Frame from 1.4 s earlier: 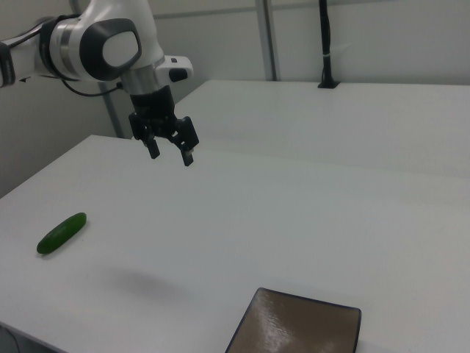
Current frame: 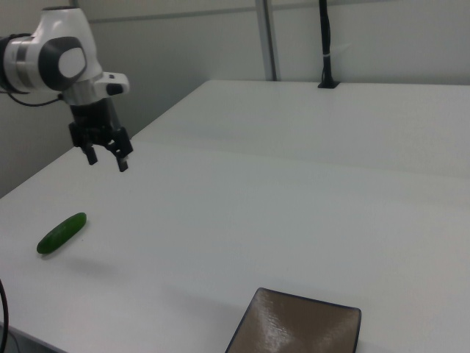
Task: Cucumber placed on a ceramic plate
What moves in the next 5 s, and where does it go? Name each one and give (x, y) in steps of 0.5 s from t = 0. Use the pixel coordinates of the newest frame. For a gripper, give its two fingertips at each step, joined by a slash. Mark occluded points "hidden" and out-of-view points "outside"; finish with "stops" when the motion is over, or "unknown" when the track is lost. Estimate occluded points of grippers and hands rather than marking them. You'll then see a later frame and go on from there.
green cucumber: (62, 233) (62, 233) (62, 233) (62, 233) (63, 232) (80, 222) (117, 210) (164, 204) (190, 207) (216, 209) (240, 237)
gripper: (124, 170)/(96, 164) (84, 184)/(60, 175) (74, 209)/(50, 202) (76, 231)/(54, 226) (75, 234)/(64, 232) (84, 224)/(74, 222) (129, 211)/(120, 209) (175, 205)/(164, 204) (191, 201)/(178, 201) (219, 199)/(204, 199) (263, 228)/(244, 228)

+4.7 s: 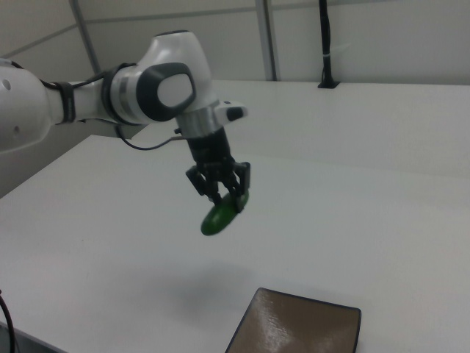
green cucumber: (225, 210) (249, 252) (273, 294) (287, 317) (295, 328) (297, 331) stops
gripper: (238, 209)/(221, 209) (272, 246)/(252, 245) (299, 289)/(278, 288) (305, 328)/(277, 325) (311, 318)/(265, 311) (297, 267)/(257, 246) (228, 177)/(193, 156) (175, 157)/(143, 142) (176, 153)/(143, 145) (179, 154)/(147, 149) (182, 157)/(150, 153)

